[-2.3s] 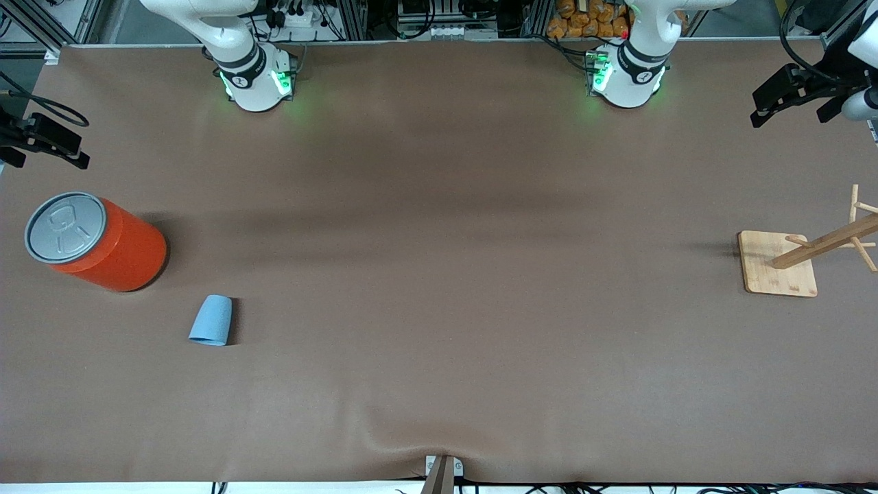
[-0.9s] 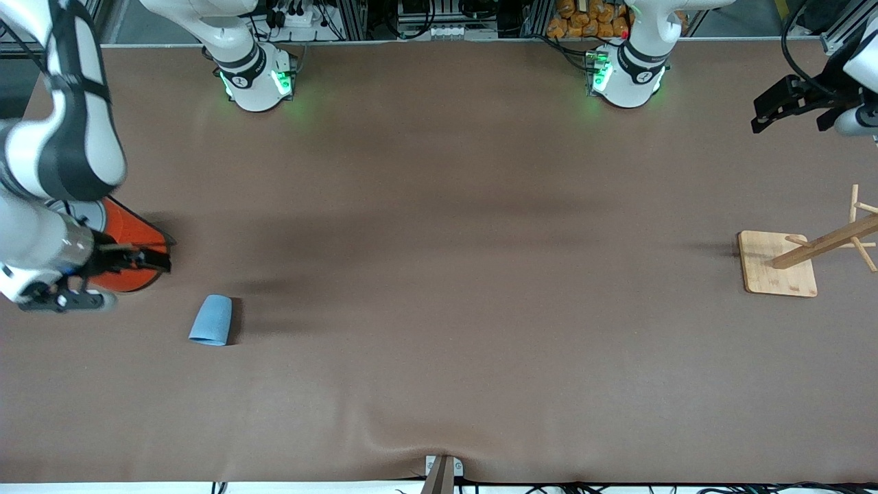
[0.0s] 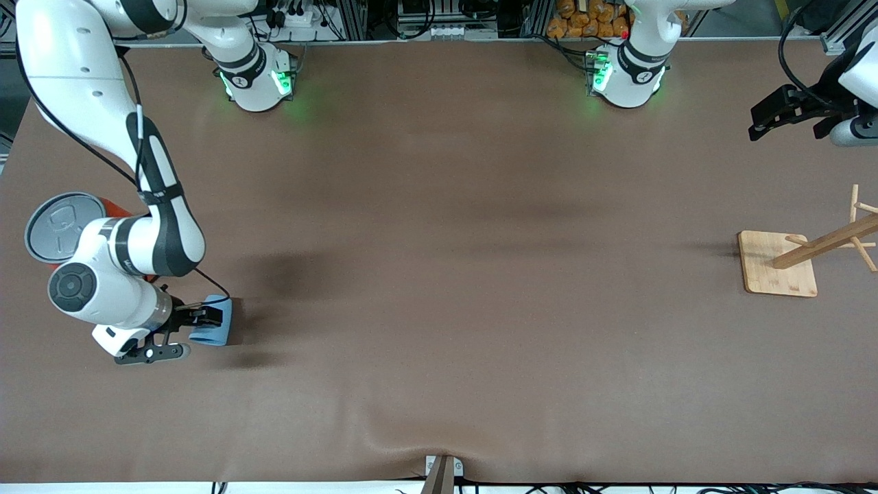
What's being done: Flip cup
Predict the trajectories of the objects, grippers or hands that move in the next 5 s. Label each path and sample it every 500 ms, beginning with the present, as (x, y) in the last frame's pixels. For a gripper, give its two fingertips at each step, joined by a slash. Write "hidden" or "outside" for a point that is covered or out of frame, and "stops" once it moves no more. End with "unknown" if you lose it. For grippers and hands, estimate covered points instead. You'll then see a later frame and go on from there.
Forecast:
light blue cup: (211, 320) (211, 320) (211, 320) (210, 322) (207, 331) (217, 340) (315, 318) hidden (442, 273) (449, 271) (458, 268)
robot's right gripper: (177, 327)/(216, 323) (188, 326)/(225, 321) (196, 323)/(231, 320) (200, 323)/(229, 320) (192, 337)/(222, 330) (194, 343)/(226, 328) (295, 333)/(320, 307) (414, 287)/(429, 257) (430, 290)/(438, 261) (448, 289)/(450, 261) (461, 282)/(458, 256)

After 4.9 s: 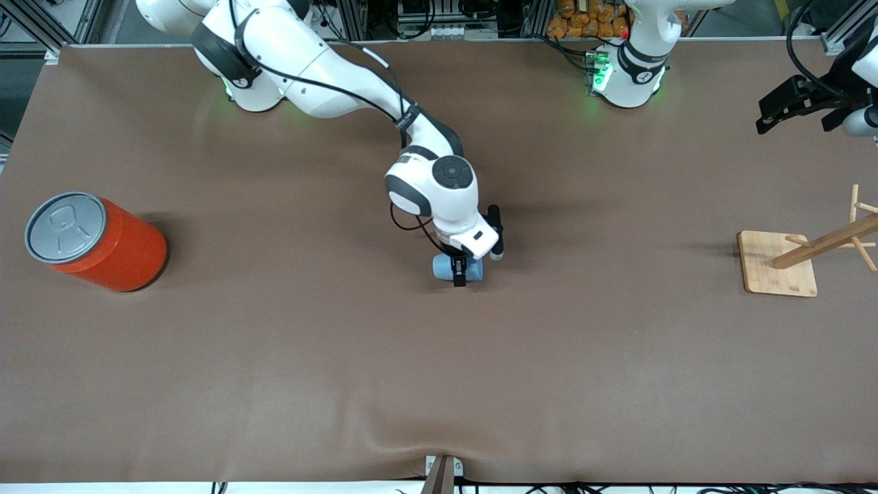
light blue cup: (458, 268) (458, 268) (461, 273) (464, 278) (462, 275) (462, 272) (462, 272) (462, 272) (466, 274) (513, 284) (579, 297)
robot's left gripper: (760, 129)/(821, 126) (760, 130)/(820, 127) (707, 152)/(765, 155) (624, 206)/(668, 213) (564, 257)/(597, 259) (502, 279)/(523, 274) (485, 282)/(501, 277) (471, 280)/(485, 275) (465, 276)/(470, 275) (481, 294)/(482, 293) (578, 308)/(579, 307)
robot's right gripper: (459, 283)/(458, 257) (459, 283)/(457, 256) (458, 289)/(457, 257) (450, 286)/(463, 253) (440, 278)/(462, 248) (428, 273)/(459, 248) (361, 312)/(399, 292) (330, 326)/(369, 310) (249, 325)/(293, 314) (159, 283)/(211, 274) (59, 220)/(113, 214)

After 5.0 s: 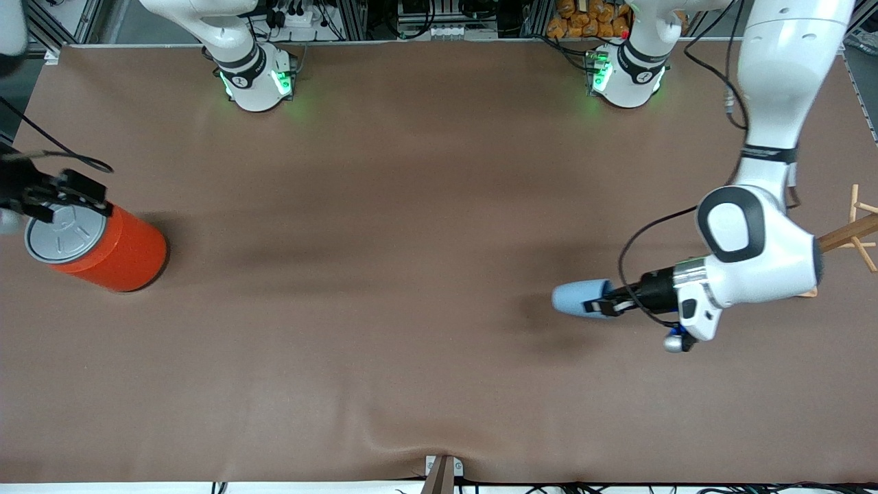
light blue cup: (583, 298) (642, 299) hidden hidden (650, 294) stops
robot's left gripper: (584, 308)/(586, 307) (651, 306)/(653, 306) (640, 301)/(642, 300) (641, 306)/(646, 305) (647, 314)/(679, 301) (680, 279)/(722, 261) (695, 237)/(745, 223) (721, 204)/(776, 191) (744, 193)/(799, 183) (733, 159)/(790, 156) (727, 145)/(784, 145)
robot's right gripper: (55, 217)/(109, 212) (19, 183)/(75, 180) (24, 167)/(79, 166) (15, 162)/(72, 163) (5, 160)/(64, 162) (7, 157)/(65, 164) (15, 157)/(73, 164) stops

